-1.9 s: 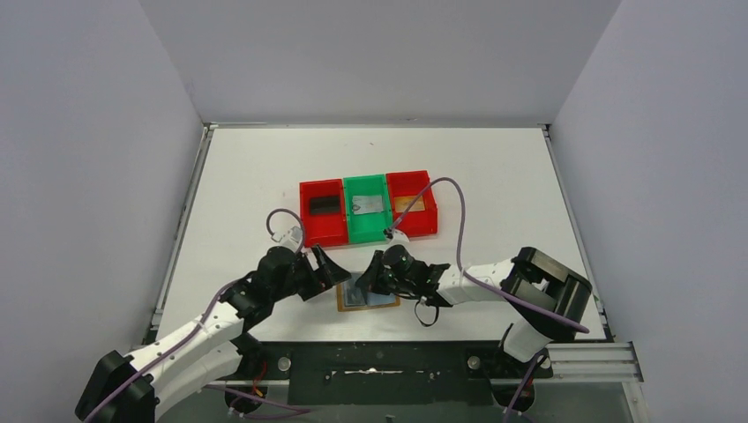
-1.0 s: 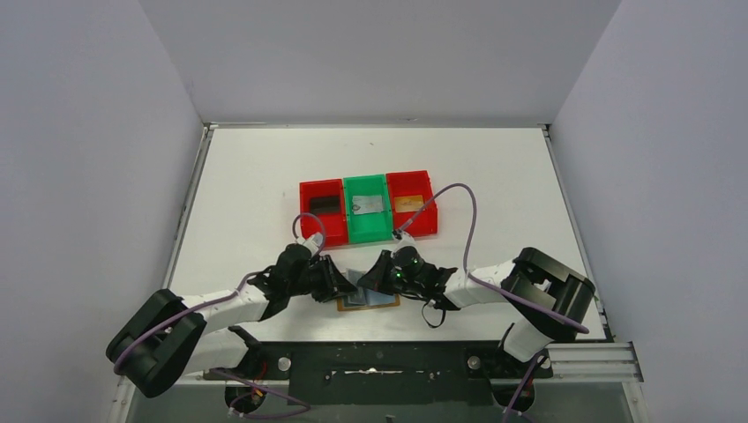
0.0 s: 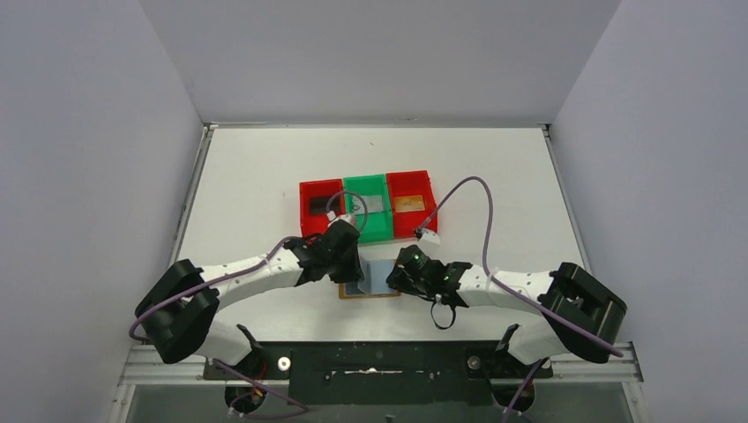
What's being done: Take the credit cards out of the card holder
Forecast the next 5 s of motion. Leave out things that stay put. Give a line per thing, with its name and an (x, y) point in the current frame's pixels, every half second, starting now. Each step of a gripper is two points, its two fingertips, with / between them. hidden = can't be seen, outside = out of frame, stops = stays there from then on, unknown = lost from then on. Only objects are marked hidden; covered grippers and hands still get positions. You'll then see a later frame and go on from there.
tan card holder with clear sleeves: (369, 279) (374, 280) (378, 280) (378, 280) (378, 280) (368, 282) (350, 286) stops
black credit card: hidden hidden (389, 280) (389, 280) (389, 280) (379, 282) (362, 286) stops
robot's left gripper: (363, 278)/(364, 278) (374, 278)/(383, 278) (383, 277)/(400, 277) (360, 272)/(376, 268) (341, 271)/(357, 265) (346, 276)/(361, 271) (343, 290)/(358, 286) (350, 289)/(362, 285) (350, 290)/(356, 288) stops
robot's right gripper: (388, 281)/(393, 282) (404, 275)/(410, 277) (415, 277)/(423, 282) (400, 272)/(407, 275) (394, 265)/(413, 269) (390, 280)/(400, 280) (373, 281)/(381, 281) stops

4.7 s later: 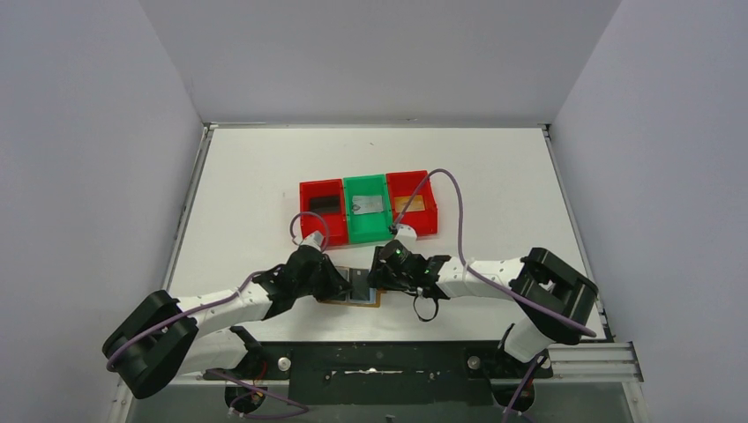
black credit card: (360, 285) (359, 285) (359, 285) (359, 285) (358, 286) (355, 286) (353, 286) (352, 285) (348, 286) (339, 285) (338, 278)
robot's left gripper: (353, 288)/(353, 288) (352, 288)/(352, 288) (350, 287)/(350, 287) (346, 288)/(353, 284) (350, 289)/(352, 288) (349, 291)/(349, 291) (348, 292)/(351, 290) (351, 290)/(351, 290) (345, 289)/(345, 289) (336, 286)/(336, 286) (335, 282)/(335, 282)

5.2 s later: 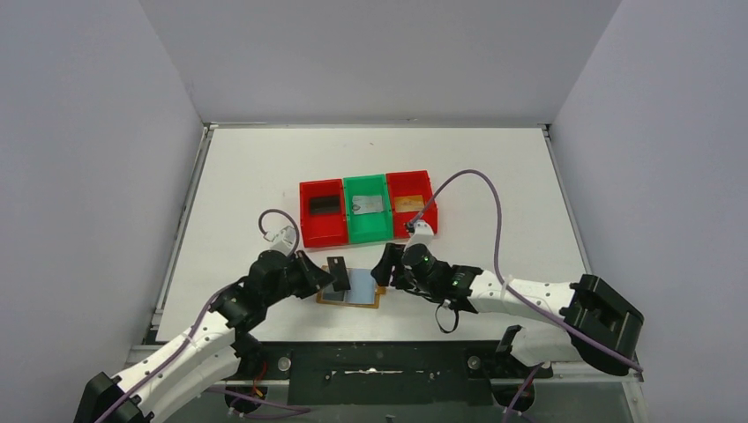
black credit card: (339, 273) (347, 267) (355, 261) (356, 257) (359, 259) (363, 239) (350, 216) (332, 208) hidden hidden hidden
robot's left gripper: (336, 277)/(336, 277) (345, 264)/(345, 264) (351, 265)/(351, 265) (351, 262)/(351, 262) (342, 262)/(351, 261) (279, 241)/(303, 229) (237, 229)/(264, 213) (228, 233)/(257, 217) (222, 235)/(251, 217) stops
robot's right gripper: (373, 271)/(390, 272) (360, 257)/(369, 257) (358, 253)/(362, 252) (358, 255)/(359, 255) (362, 257)/(362, 257) (366, 235)/(366, 235) (349, 208)/(349, 208) (336, 199)/(336, 199) (320, 202)/(320, 202) (318, 198)/(318, 198) (324, 205)/(324, 205)

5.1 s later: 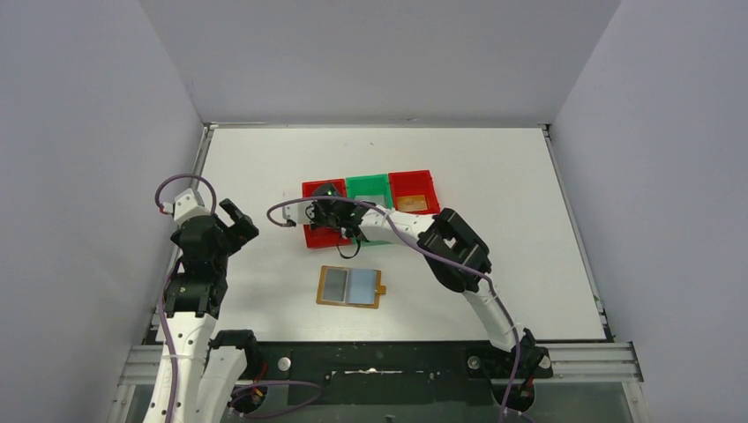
robot's left gripper: (218, 236)/(248, 217) (218, 236)/(248, 217) (219, 236)/(248, 218) (221, 236)/(251, 218) (222, 237)/(252, 219) (223, 237)/(253, 220) (223, 238)/(253, 220) (224, 238)/(253, 220) (225, 238)/(254, 220) (240, 237)/(267, 221) (268, 248)/(290, 234)
robot's right gripper: (325, 204)/(325, 204) (328, 206)/(328, 198) (327, 209)/(328, 194) (323, 206)/(329, 188) (321, 218)/(340, 211) (323, 274)/(345, 269) (322, 279)/(345, 274) (326, 282)/(344, 277) (331, 282)/(340, 279) stops

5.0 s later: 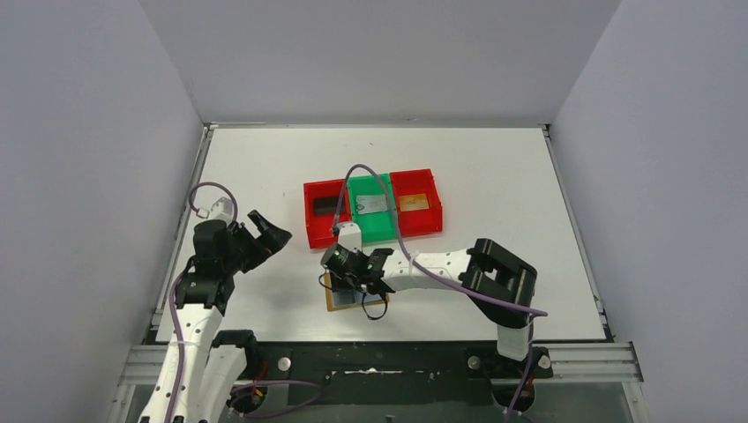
robot's left gripper: (268, 249)/(290, 234) (265, 251)/(287, 235) (264, 251)/(286, 235) (270, 251)/(292, 236) (301, 265)/(318, 253) (330, 277)/(347, 269) (332, 283)/(349, 273) (336, 279)/(350, 270) (337, 285)/(351, 276) (344, 285)/(348, 282) (345, 288)/(345, 288)
robot's right gripper: (335, 281)/(344, 279) (338, 286)/(351, 283) (341, 284)/(343, 283) (343, 282)/(343, 282) (345, 278)/(345, 278) stops

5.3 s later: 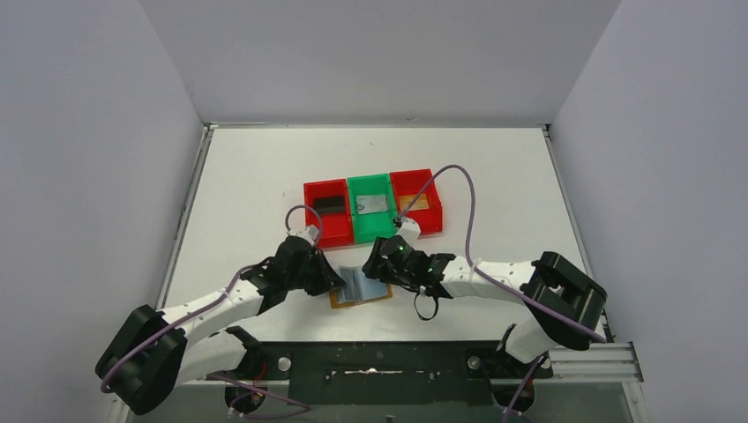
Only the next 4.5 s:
robot's left gripper: (346, 284)/(346, 284) (348, 278)/(351, 277) (367, 286)/(374, 286) (366, 274)/(376, 272) (347, 283)/(358, 279) (353, 282)/(363, 278) (355, 283)/(365, 279) (357, 285)/(364, 282) stops
robot's right gripper: (365, 269)/(377, 271) (371, 277)/(382, 278) (377, 278)/(389, 281) (390, 269)/(401, 272) (377, 276)/(382, 277) stops

